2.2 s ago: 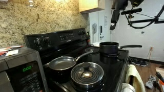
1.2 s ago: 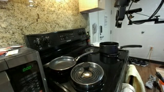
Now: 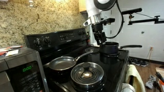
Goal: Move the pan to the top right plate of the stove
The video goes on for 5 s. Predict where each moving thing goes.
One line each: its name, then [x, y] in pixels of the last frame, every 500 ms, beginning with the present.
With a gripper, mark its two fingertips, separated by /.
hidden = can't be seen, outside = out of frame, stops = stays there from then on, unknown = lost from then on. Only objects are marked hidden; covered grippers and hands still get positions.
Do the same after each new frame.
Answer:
silver frying pan: [65, 63] [65, 63] [65, 63] [65, 63] [65, 62] [67, 62] [69, 61] stops
gripper: [99, 45]/[104, 48] [93, 49]/[96, 53] [87, 50]/[91, 54] [86, 52]/[89, 56] [85, 53]/[89, 58] [86, 53]/[88, 57] [85, 50]/[87, 54] [84, 49]/[87, 53] [85, 54]/[87, 58] [85, 58]/[87, 63] [85, 61]/[86, 63]

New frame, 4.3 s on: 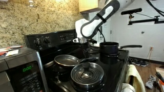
silver frying pan: [69, 61] [70, 61] [70, 61] [71, 61] [73, 58] [73, 58] [74, 58] [75, 57] [76, 56] [79, 55] [81, 53]
gripper: [85, 57]/[87, 61] [85, 60]/[87, 64] [85, 61]/[86, 63] [87, 62]/[87, 62] [88, 58]/[88, 58] [87, 56]/[88, 58] [87, 55]/[88, 58] [88, 56]/[88, 57] [90, 54]/[90, 55] [94, 52]/[94, 53] [94, 53]/[93, 54]

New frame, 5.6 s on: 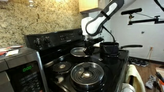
silver frying pan: [81, 53] [81, 53] [85, 52] [87, 51] [89, 51] [90, 51] [90, 49] [90, 49] [91, 49] stops
gripper: [91, 57]/[90, 58] [91, 57]/[89, 58] [93, 57]/[91, 58] [93, 57]/[91, 58] [96, 55]/[93, 56] [96, 55]/[93, 56] [94, 54]/[91, 54] [91, 53]/[89, 54] stops

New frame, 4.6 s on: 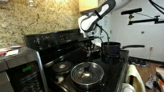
gripper: [92, 54]/[89, 54] [91, 53]/[88, 54] [91, 51]/[84, 52] [92, 50]/[83, 52] [91, 54]/[82, 55] [92, 58]/[83, 59] [89, 61]/[84, 61] [88, 61]/[86, 61] [88, 60]/[88, 60] [87, 57]/[87, 57] [86, 56]/[86, 56]

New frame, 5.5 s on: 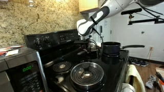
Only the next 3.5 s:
gripper: [86, 55]/[86, 55] [86, 55]/[86, 55] [87, 54]/[87, 54] [87, 54]/[86, 54] [87, 52]/[83, 52] [86, 51]/[79, 50] [83, 45]/[75, 46] [87, 43]/[78, 45]

